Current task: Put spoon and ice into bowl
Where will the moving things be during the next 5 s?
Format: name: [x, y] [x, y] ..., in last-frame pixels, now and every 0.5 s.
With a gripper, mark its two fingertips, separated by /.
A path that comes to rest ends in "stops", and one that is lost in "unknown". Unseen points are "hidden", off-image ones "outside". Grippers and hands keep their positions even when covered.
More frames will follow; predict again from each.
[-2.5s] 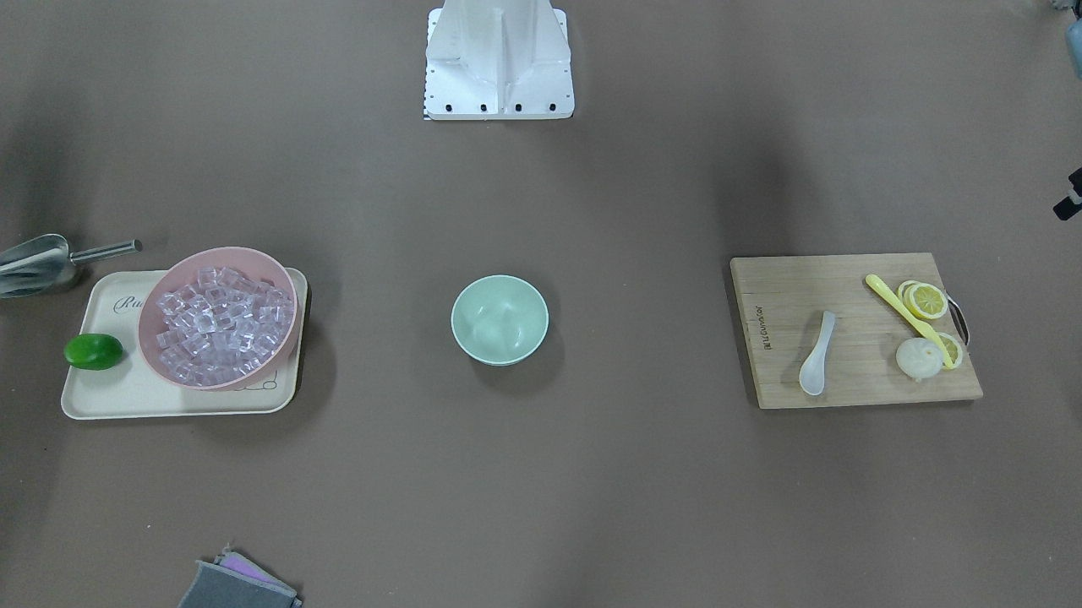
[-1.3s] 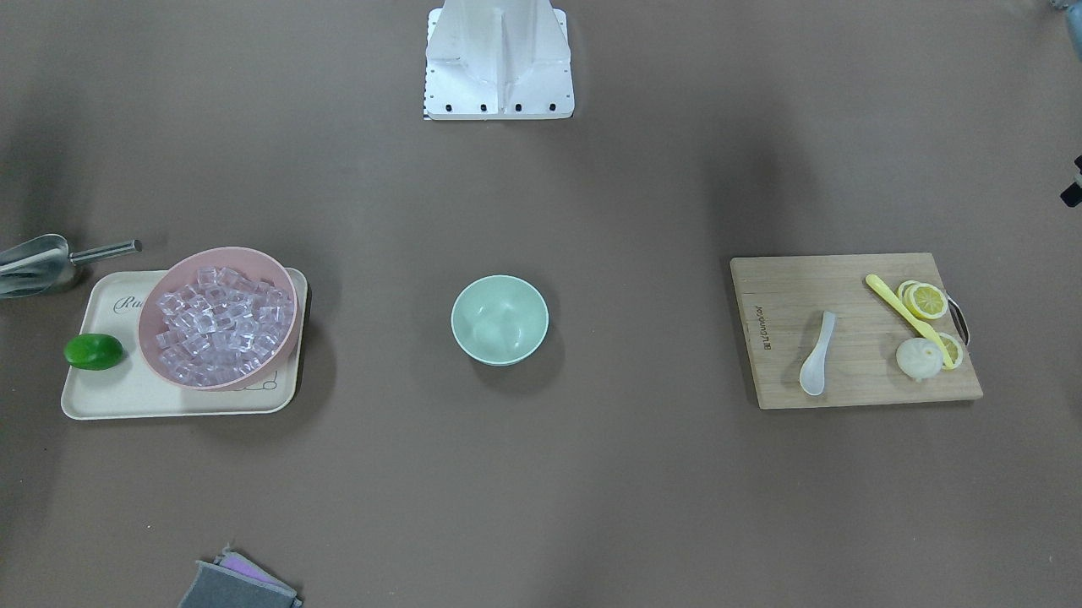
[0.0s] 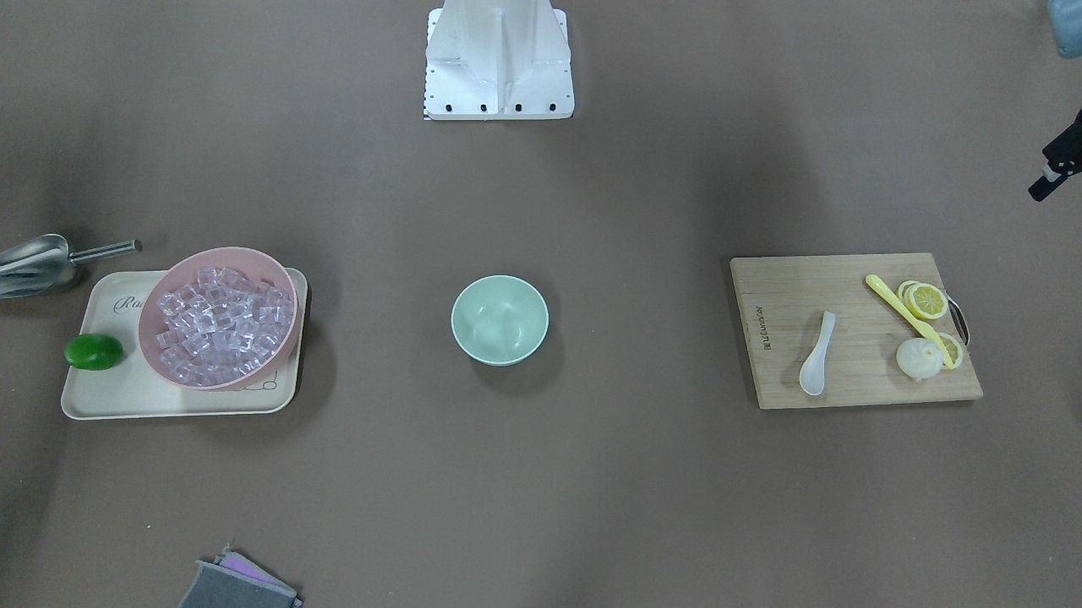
white ceramic spoon: [817, 356] [817, 356] [817, 356] [817, 356] [817, 356] [817, 356] [795, 357] [747, 351] [642, 327] [536, 304] [512, 302]
robot's left gripper: outside/[1036, 199] [973, 262]/[909, 243] [877, 306]/[818, 290] [861, 332]/[811, 316] [842, 341]/[797, 327] [831, 342]/[804, 333] [817, 339]/[807, 335] [739, 332]/[729, 328] [577, 291]/[567, 287] [531, 276]/[521, 273] [518, 275]/[505, 271]
robot's right gripper: outside [16, 265]/outside [106, 268]/[32, 280] [162, 273]/[88, 286] [175, 276]/[101, 287] [175, 275]/[104, 286] [176, 276]/[106, 287] [176, 277]/[105, 287] [178, 279]/[108, 289] [183, 279]/[113, 289] [192, 280]/[123, 291]

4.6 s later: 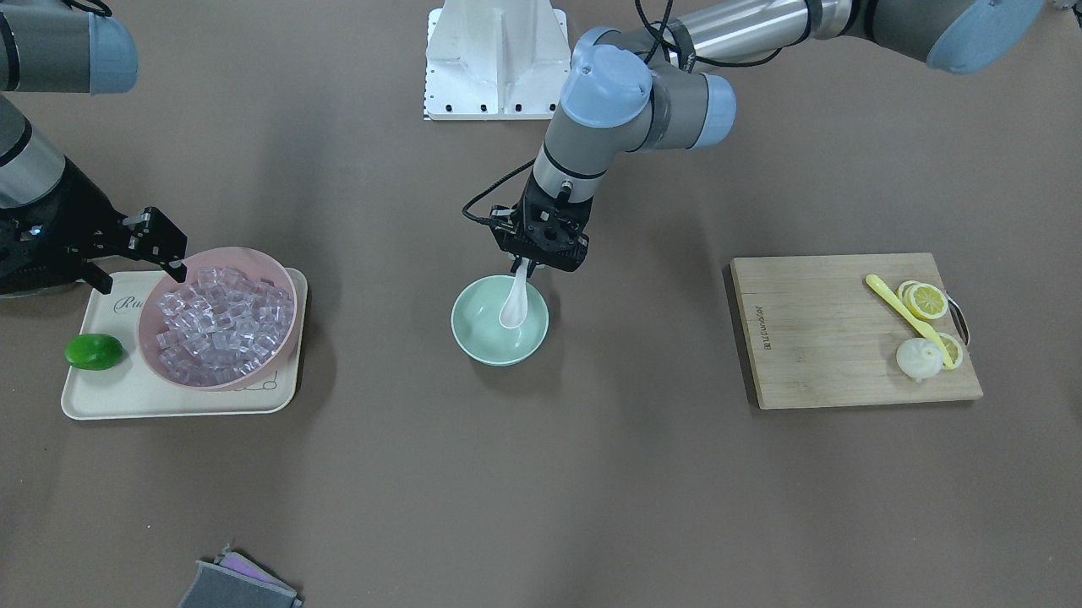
clear ice cube: [208, 323] [208, 323] [208, 323] [208, 323] [208, 323] [208, 323] [208, 323] [208, 323] [209, 323] [211, 324] [304, 311]
robot's left gripper: [526, 275]/[516, 272] [522, 276]/[499, 268] [558, 289]/[497, 271] [571, 297]/[509, 279] [573, 299]/[511, 281] [574, 300]/[512, 282] [574, 300]/[512, 282] [575, 300]/[512, 282] [576, 299]/[513, 282] [604, 295]/[542, 277] [697, 297]/[634, 274]
robot's right gripper: [184, 278]/[114, 289] [196, 282]/[127, 293] [223, 299]/[161, 310] [226, 310]/[177, 318] [226, 319]/[178, 327] [224, 318]/[181, 326] [221, 318]/[190, 324] [217, 319]/[198, 323] [212, 321]/[193, 324] [217, 320]/[199, 324] [292, 311]/[274, 314]

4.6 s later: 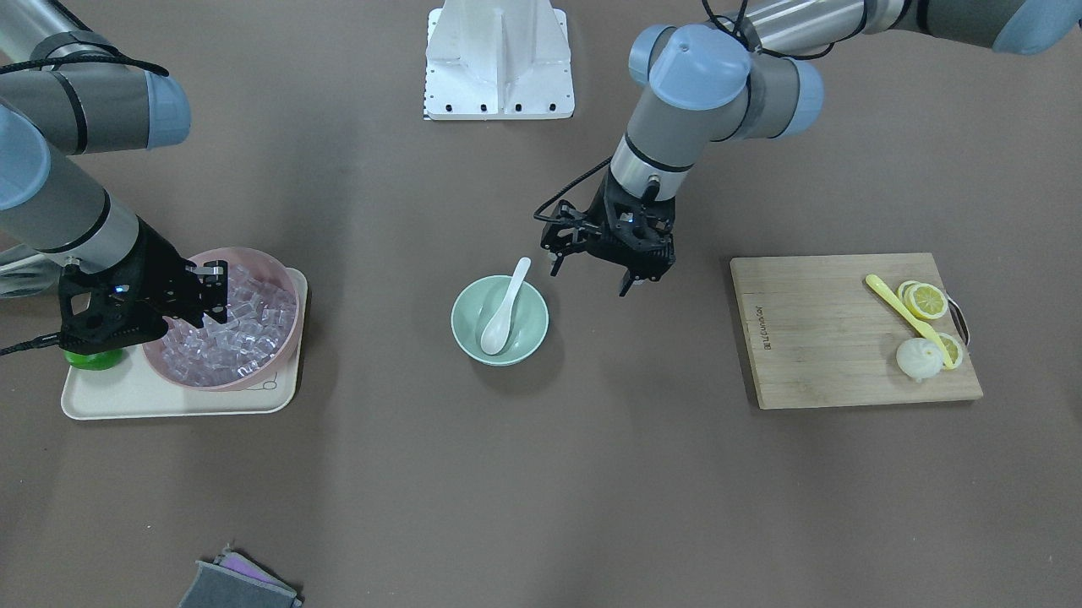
clear ice cube: [211, 324] [327, 308] [420, 306] [470, 331] [487, 339] stops
robot's left gripper: [619, 294]/[557, 275] [722, 296]/[659, 273] [852, 290]/[786, 263] [891, 282]/[824, 254] [915, 279]/[848, 254] [1005, 257]/[937, 237] [1078, 208]/[1013, 193] outside/[1055, 182] outside/[1053, 178] outside/[1042, 175] outside/[1046, 176]
robot's right gripper: [225, 319]/[206, 323] [320, 305]/[302, 308] [449, 302]/[432, 304] [499, 311]/[480, 312] [427, 295]/[365, 301] [176, 290]/[104, 302] outside outside outside outside outside

